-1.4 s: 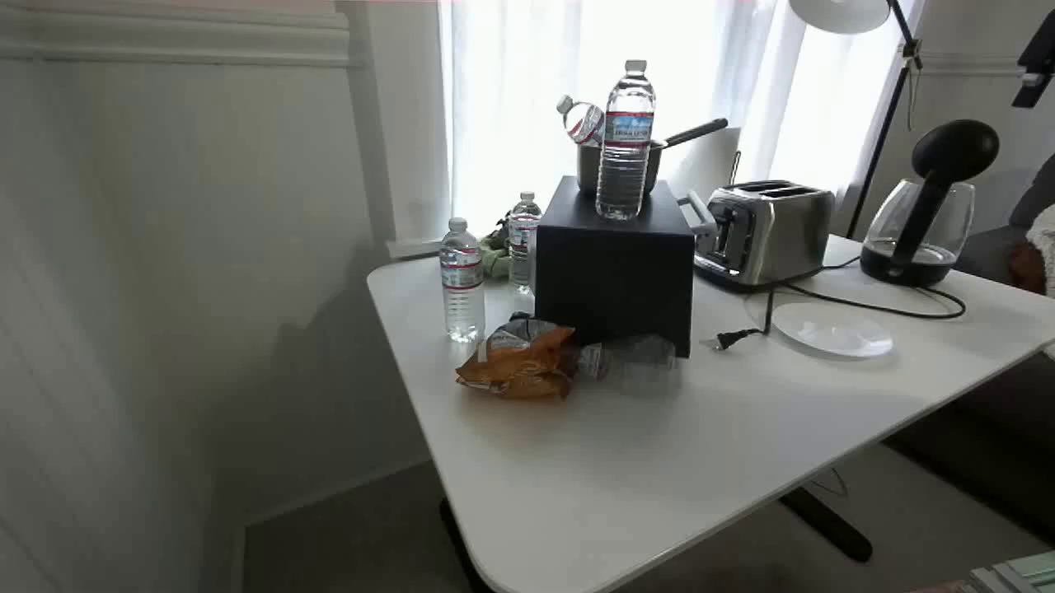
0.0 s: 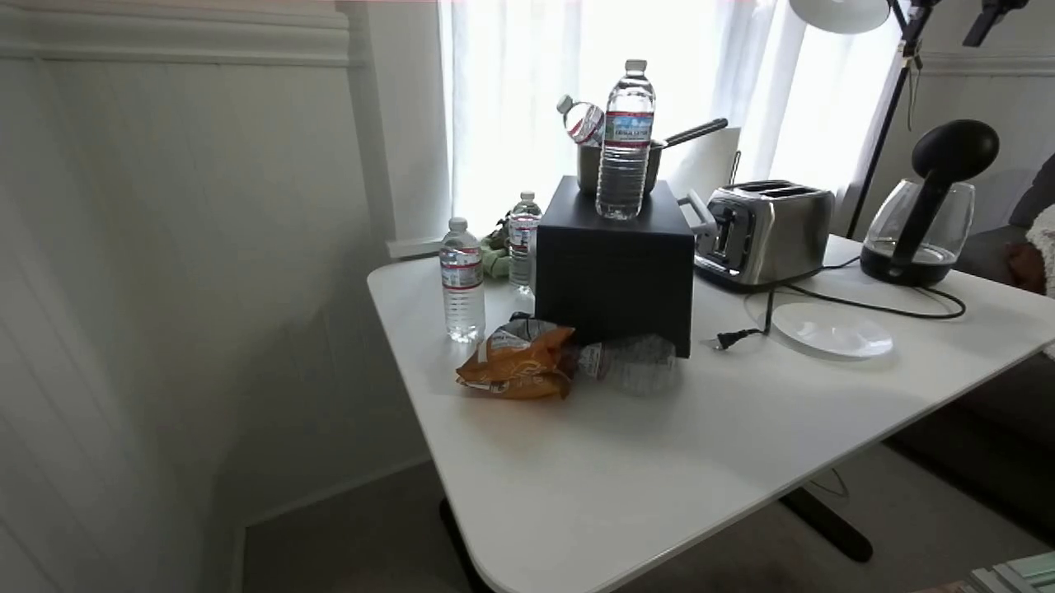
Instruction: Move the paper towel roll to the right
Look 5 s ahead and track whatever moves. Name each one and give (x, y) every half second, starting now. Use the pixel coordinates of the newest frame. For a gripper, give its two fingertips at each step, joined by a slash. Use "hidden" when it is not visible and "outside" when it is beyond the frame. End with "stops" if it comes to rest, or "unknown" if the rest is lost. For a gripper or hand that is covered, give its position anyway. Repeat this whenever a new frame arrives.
gripper: (971, 47)/(912, 42) (893, 41)/(833, 34) (836, 59)/(785, 50) (829, 58)/(779, 49) (812, 77)/(764, 68) (785, 102)/(744, 95) (772, 121)/(734, 112) (767, 127)/(731, 117) (760, 132)/(727, 121) (753, 138)/(723, 125) (747, 138)/(725, 127)

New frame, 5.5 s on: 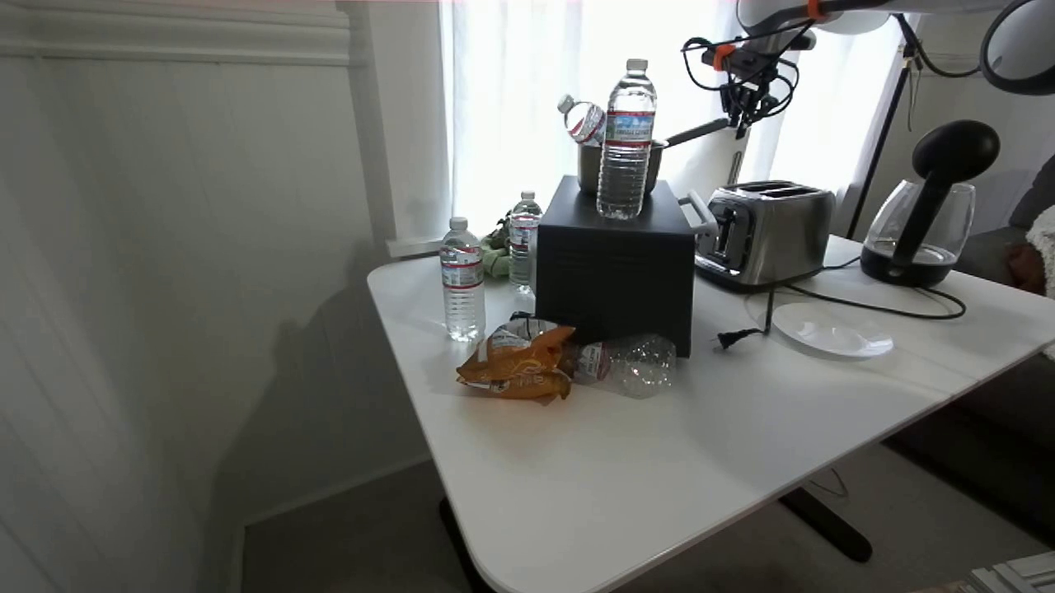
white paper towel roll: (707, 184) (720, 160) (733, 128) (748, 85) (759, 53) (774, 34) (801, 26) (832, 33) (859, 48) (863, 64) (853, 78)
gripper: (740, 137)/(733, 133) (750, 117)/(746, 115) (772, 73)/(767, 71) (789, 28)/(785, 26) outside outside outside outside outside (915, 3)/(905, 5) (894, 21)/(885, 23)

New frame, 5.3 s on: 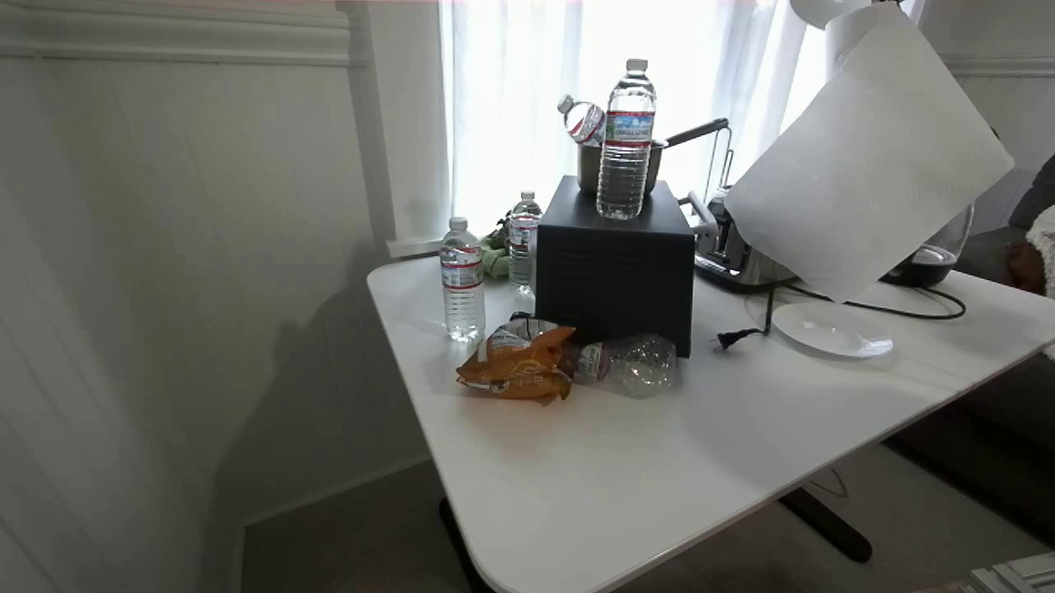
white paper towel roll: (847, 86) (830, 87) (837, 91) (864, 92) (863, 100) (862, 107) (868, 117) (884, 118) (880, 121) (847, 137) (825, 152)
gripper: (894, 21)/(885, 23) (875, 20)/(866, 22) (881, 28)/(872, 29) (912, 25)/(903, 26) (905, 37)/(898, 38) (897, 48)/(891, 48) (903, 59)/(900, 59) (913, 58)/(912, 57) (921, 48)/(920, 47) (849, 88)/(847, 86) (842, 98)/(840, 97)

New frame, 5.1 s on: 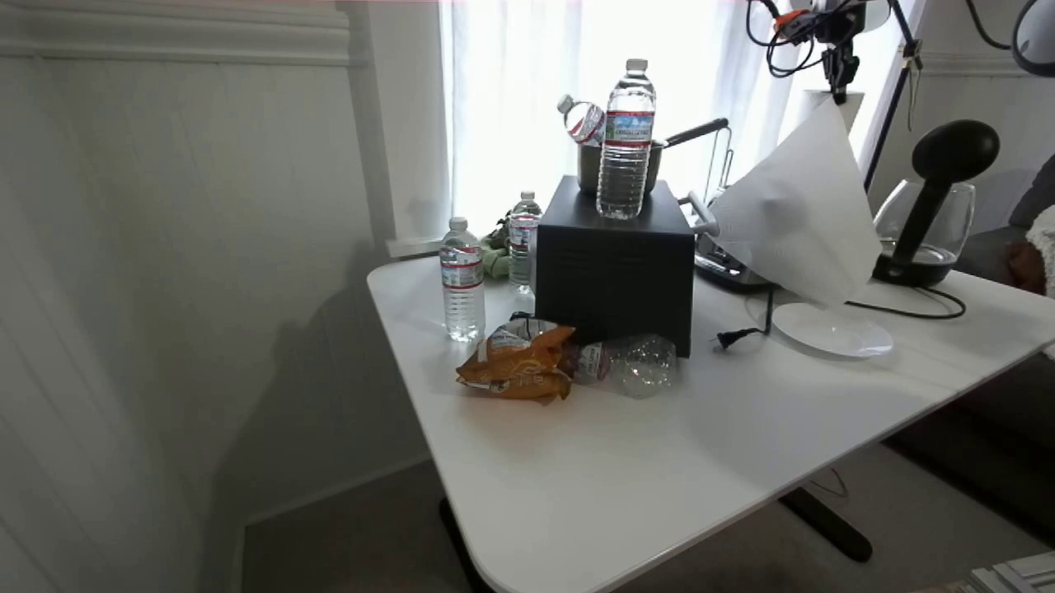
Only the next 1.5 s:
white paper towel roll: (819, 156) (804, 181) (799, 188) (798, 188)
gripper: (840, 103)/(839, 101) (820, 139)/(818, 137) (820, 133)/(813, 126) (839, 85)/(816, 72)

